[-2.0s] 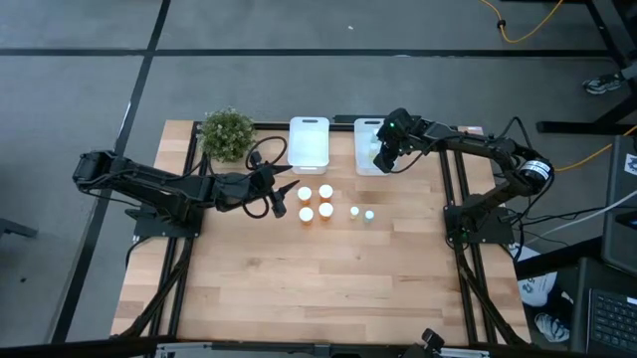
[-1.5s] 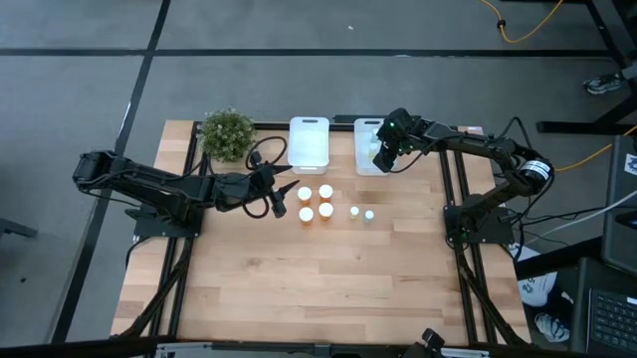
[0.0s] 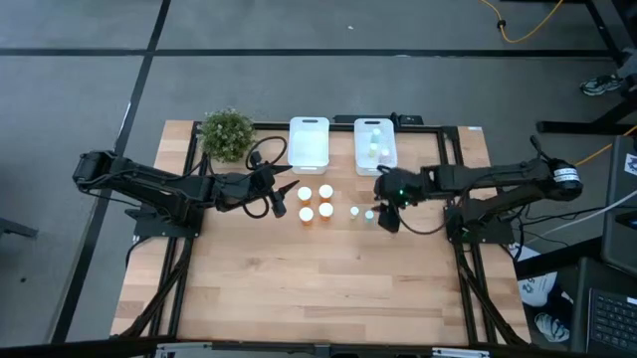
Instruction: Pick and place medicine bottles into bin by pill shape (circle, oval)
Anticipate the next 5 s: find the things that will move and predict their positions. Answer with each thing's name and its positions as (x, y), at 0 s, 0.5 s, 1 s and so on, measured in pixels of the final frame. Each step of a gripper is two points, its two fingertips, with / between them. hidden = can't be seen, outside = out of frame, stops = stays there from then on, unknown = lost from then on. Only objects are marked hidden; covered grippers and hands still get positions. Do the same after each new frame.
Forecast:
robot's right gripper: (373, 209)/(375, 200) (377, 217)/(380, 208) (377, 217)/(381, 208) (382, 211)/(386, 203) (382, 225)/(384, 216) (375, 223)/(377, 214) (366, 220)/(367, 211) (364, 215)/(366, 206) (363, 217)/(365, 208) stops

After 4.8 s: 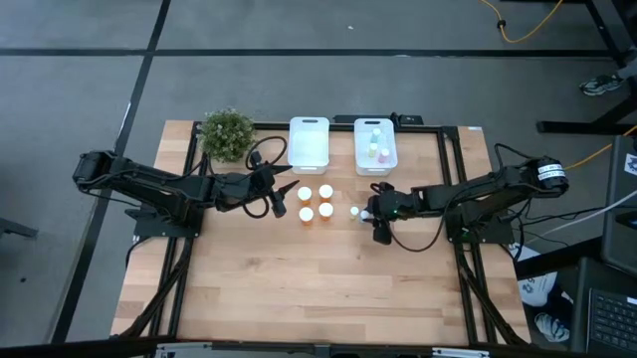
small teal bottle with white cap: (363, 216) (366, 202) (368, 179) (368, 131) (362, 135) hidden hidden hidden (358, 140) stops
robot's right gripper: (364, 220)/(365, 211) (363, 218)/(365, 212) (366, 179)/(370, 172) (365, 134)/(369, 129) (359, 137)/(363, 133) (357, 138)/(364, 131) (361, 139)/(369, 130) (376, 206)/(378, 195) (370, 219)/(372, 207) (358, 217)/(358, 205) (351, 220)/(351, 208)

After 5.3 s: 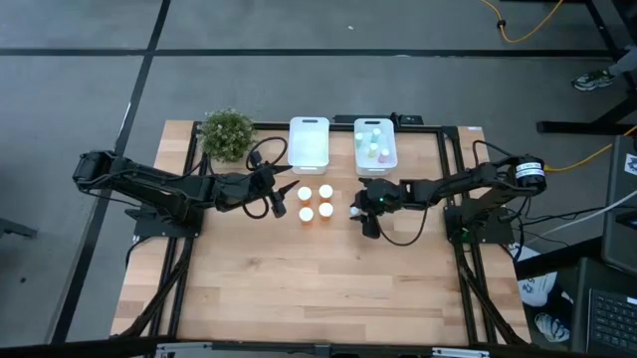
small yellow-green bottle with white cap: (354, 213) (363, 185) (371, 157) (380, 135) (383, 136) stops
robot's right gripper: (350, 218)/(351, 207) (348, 214)/(349, 208) (365, 161)/(368, 155) (381, 136)/(385, 131) (381, 138)/(385, 134) (380, 140)/(384, 136) stops

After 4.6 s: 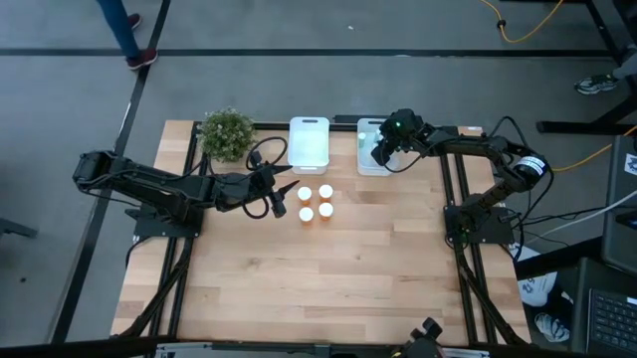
robot's left gripper: (292, 167)/(299, 180) (292, 167)/(299, 180) (292, 167)/(299, 180) (292, 167)/(299, 180) (292, 167)/(299, 180) (292, 167)/(299, 180) (292, 167)/(299, 180) (292, 167)/(299, 180) (292, 167)/(299, 180) (294, 169)/(300, 182) (299, 212)/(299, 226)
robot's right gripper: (378, 142)/(383, 137) (377, 140)/(385, 133) (381, 140)/(388, 133) (383, 188)/(385, 178) (382, 205)/(386, 194) (384, 211)/(387, 199) stops

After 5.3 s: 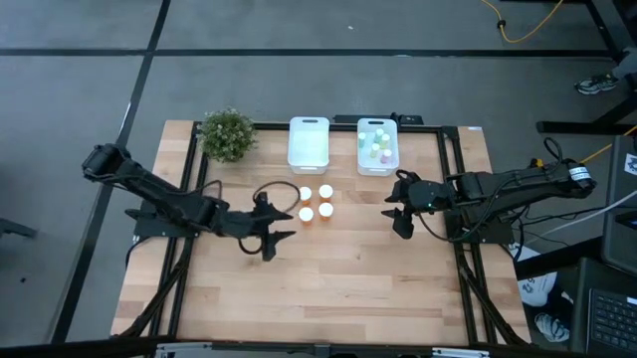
orange pill bottle with white cap: (306, 216) (306, 216) (306, 216) (306, 216) (306, 216) (306, 216) (306, 215) (309, 214) (312, 192) (310, 151) (308, 133)
robot's left gripper: (293, 218)/(296, 231) (294, 226)/(297, 238) (294, 219)/(298, 231) (294, 215)/(300, 228) (293, 209)/(301, 223) (295, 212)/(303, 225) (305, 205)/(312, 219) (307, 207)/(313, 219) (316, 196)/(321, 206) (305, 133)/(313, 141) (304, 128)/(311, 134)

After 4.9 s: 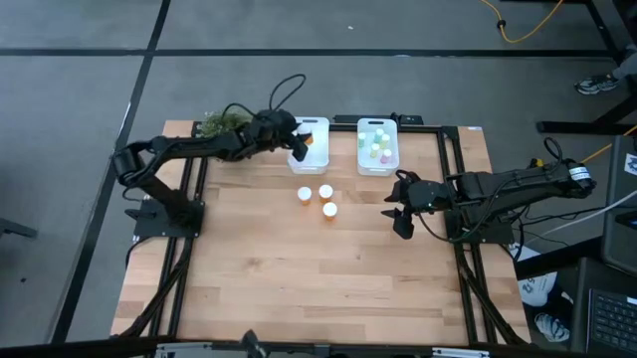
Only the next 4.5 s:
orange pill bottle with white cap: (306, 134) (318, 130) (317, 134) (316, 138) stops
orange pill bottle with white cap: (305, 196) (305, 196) (305, 196) (305, 196) (305, 196) (305, 196) (305, 196) (306, 196) (307, 196) (311, 177)
robot's left gripper: (302, 127)/(309, 134) (317, 125)/(324, 131) (313, 128)/(320, 135) (311, 125)/(321, 136) (313, 150)/(320, 164) (283, 189)/(287, 205) (294, 191)/(298, 206) (305, 190)/(310, 203) (308, 189)/(313, 202) (314, 173)/(318, 182)

